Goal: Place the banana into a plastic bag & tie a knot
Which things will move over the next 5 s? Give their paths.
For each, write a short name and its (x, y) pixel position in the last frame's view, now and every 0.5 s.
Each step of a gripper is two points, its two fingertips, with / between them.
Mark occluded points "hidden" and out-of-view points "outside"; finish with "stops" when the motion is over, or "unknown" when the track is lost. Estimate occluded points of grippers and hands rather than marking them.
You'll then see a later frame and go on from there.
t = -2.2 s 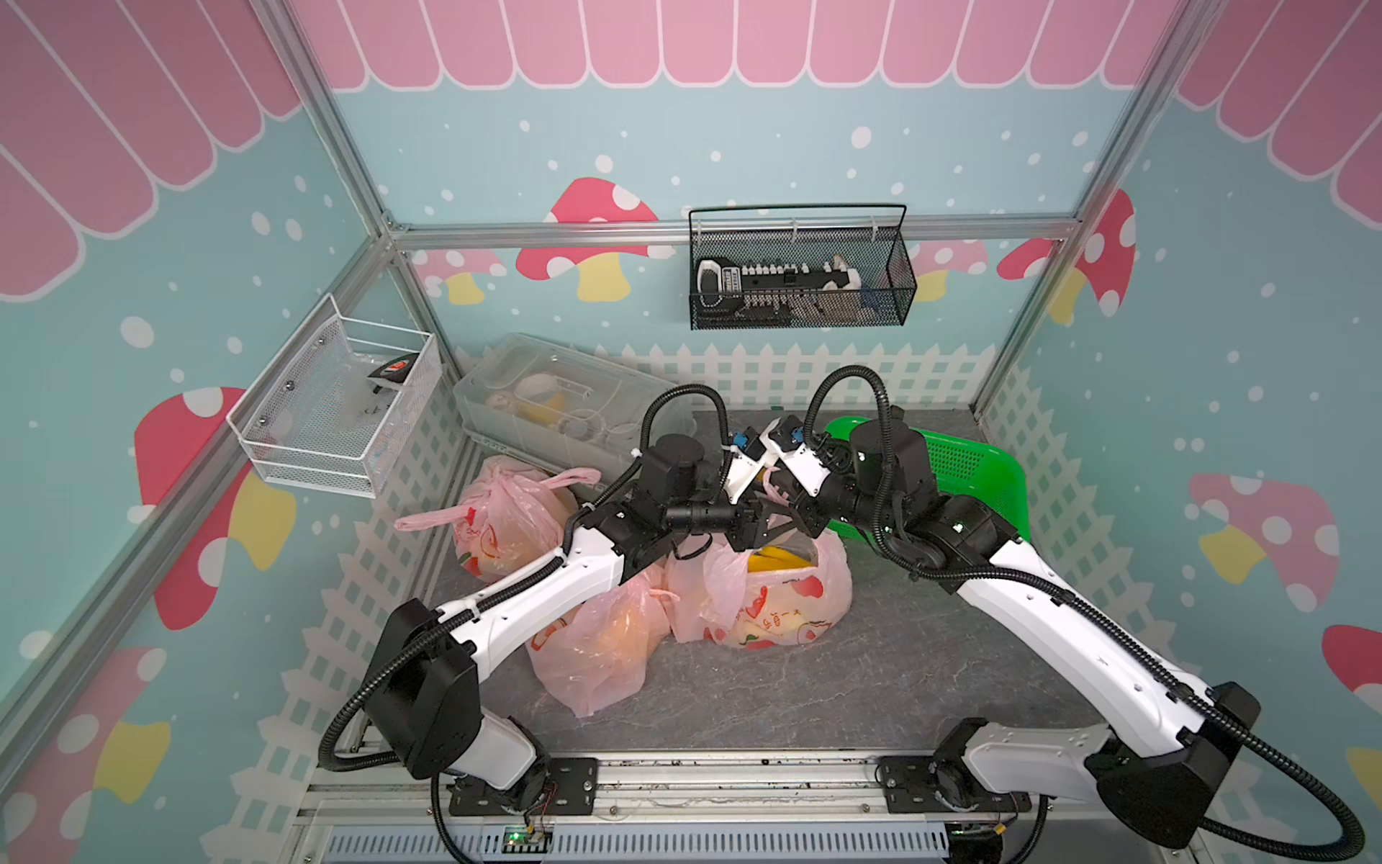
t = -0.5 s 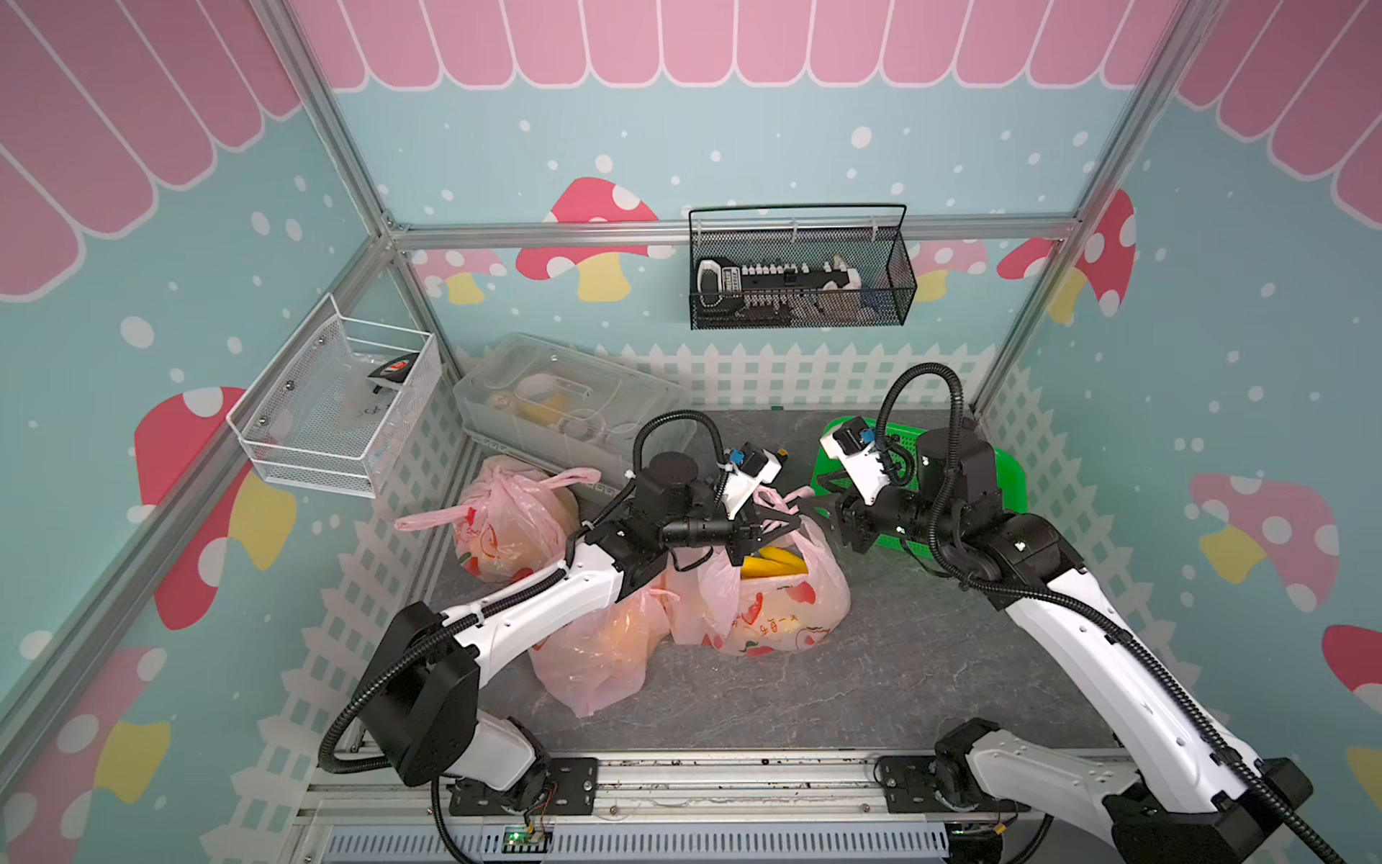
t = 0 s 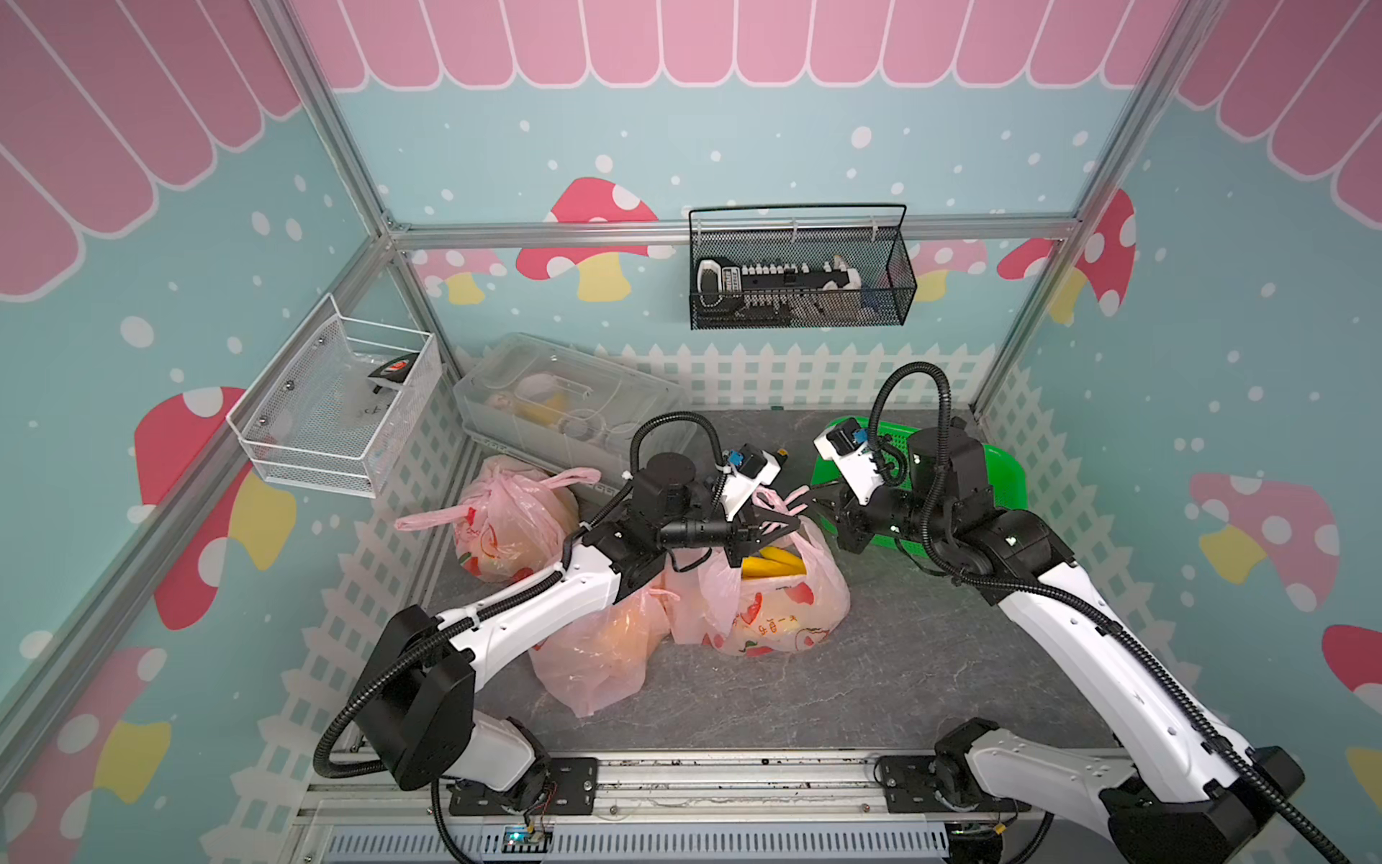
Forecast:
robot's left gripper: (797, 523)/(798, 525) (791, 515)/(792, 516) (778, 521)/(780, 524) (765, 526)/(769, 531) (763, 527)/(769, 535) (769, 532)/(770, 533) (763, 540)/(763, 540) (766, 557)/(766, 557) (766, 558)/(766, 559) (754, 538)/(763, 557) (740, 537)/(747, 546)
robot's right gripper: (804, 496)/(804, 496) (809, 496)/(809, 495) (783, 552)/(783, 551) (763, 554)/(764, 554) (761, 547)/(762, 547) (757, 558)/(762, 554) (781, 557)/(798, 533) (764, 564)/(778, 539) (762, 563)/(762, 563) (760, 537)/(760, 537) (758, 522)/(759, 521)

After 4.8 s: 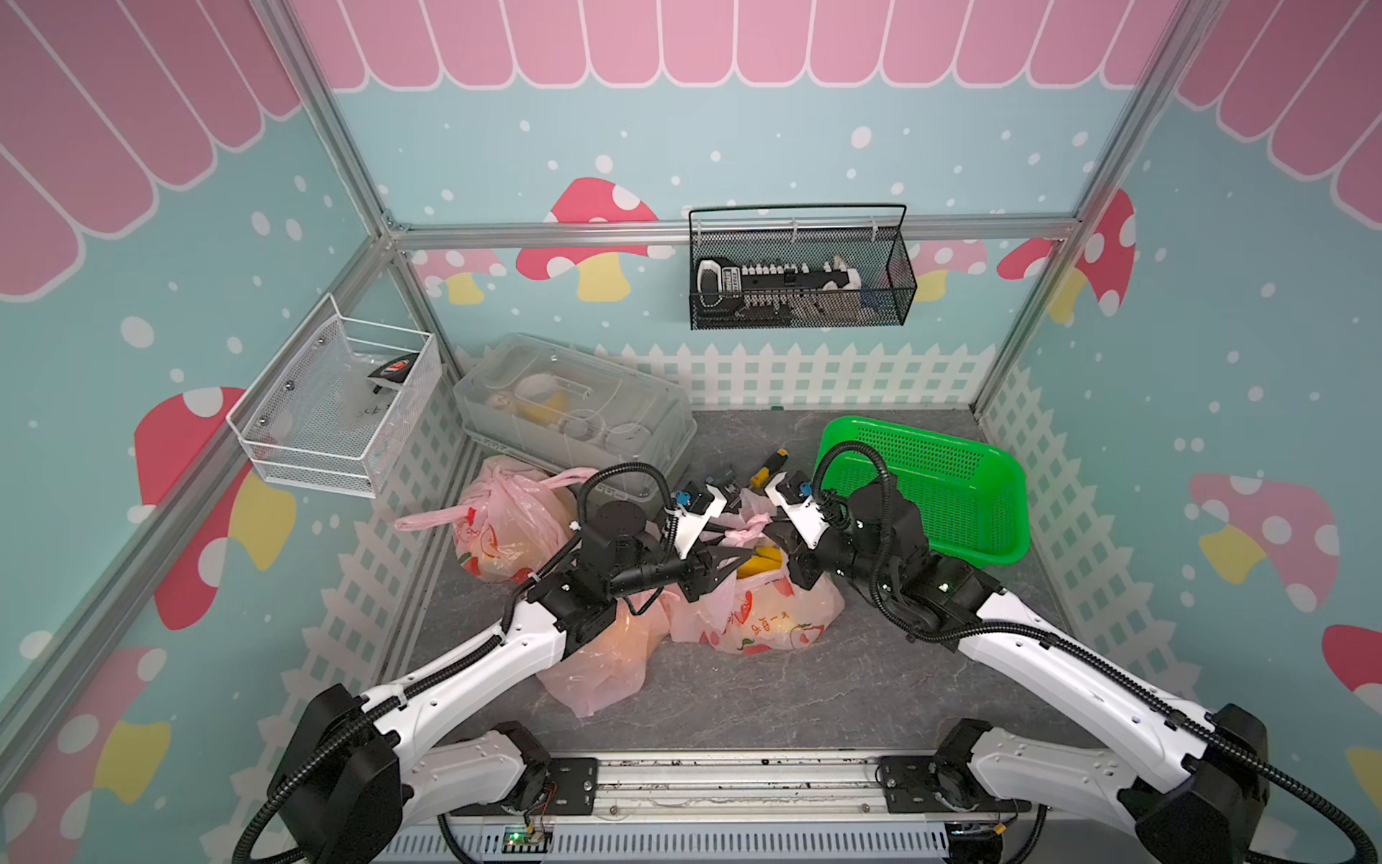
robot's left gripper: (737, 536)/(750, 554) (761, 547)/(762, 549) (747, 518)/(760, 532) (732, 491)/(744, 501) (750, 508)/(762, 520) (757, 514)/(757, 515) (745, 506)/(746, 507) (746, 504)/(746, 504) (752, 512)/(752, 512) (731, 503)/(731, 504) (713, 495)/(714, 495)
robot's right gripper: (760, 527)/(761, 526) (761, 510)/(762, 510) (774, 496)/(774, 495) (770, 497)/(770, 497) (759, 503)/(759, 503) (755, 506)/(755, 506) (774, 517)/(796, 496) (761, 548)/(788, 510) (753, 542)/(772, 515) (782, 508)/(782, 508) (798, 513)/(798, 513)

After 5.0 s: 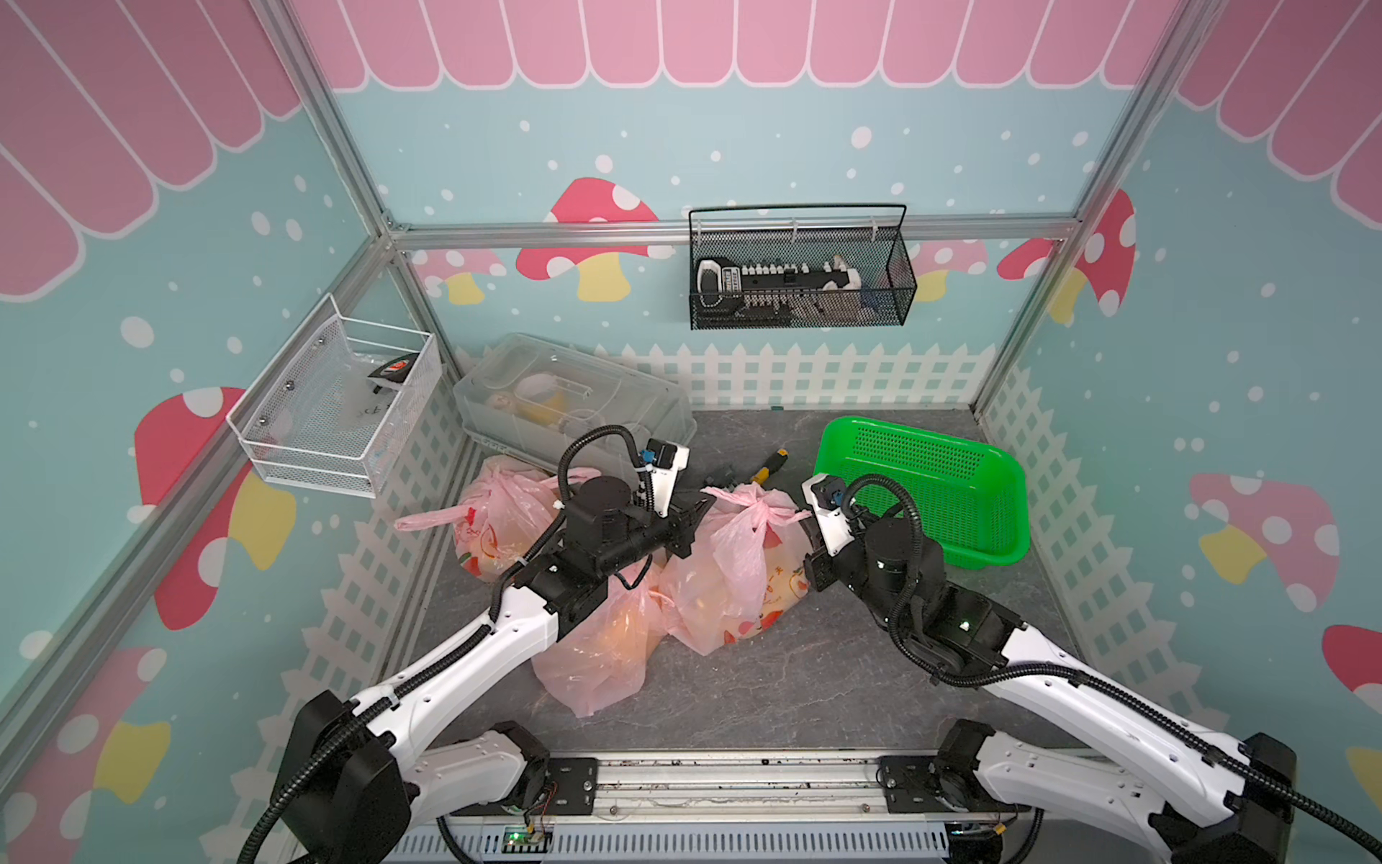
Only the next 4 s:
robot's left gripper: (713, 495)/(714, 495) (673, 505)/(673, 505) (656, 524)/(656, 524) (654, 521)/(654, 521) (658, 507)/(659, 507) (608, 517)/(644, 514) (502, 554)/(558, 528) (491, 546)/(547, 523) (515, 524)/(569, 516)
robot's right gripper: (797, 513)/(798, 513) (809, 532)/(809, 532) (823, 549)/(823, 549) (826, 541)/(827, 541) (829, 521)/(830, 521) (842, 542)/(880, 536) (879, 565)/(926, 575) (892, 537)/(935, 552) (901, 537)/(950, 543)

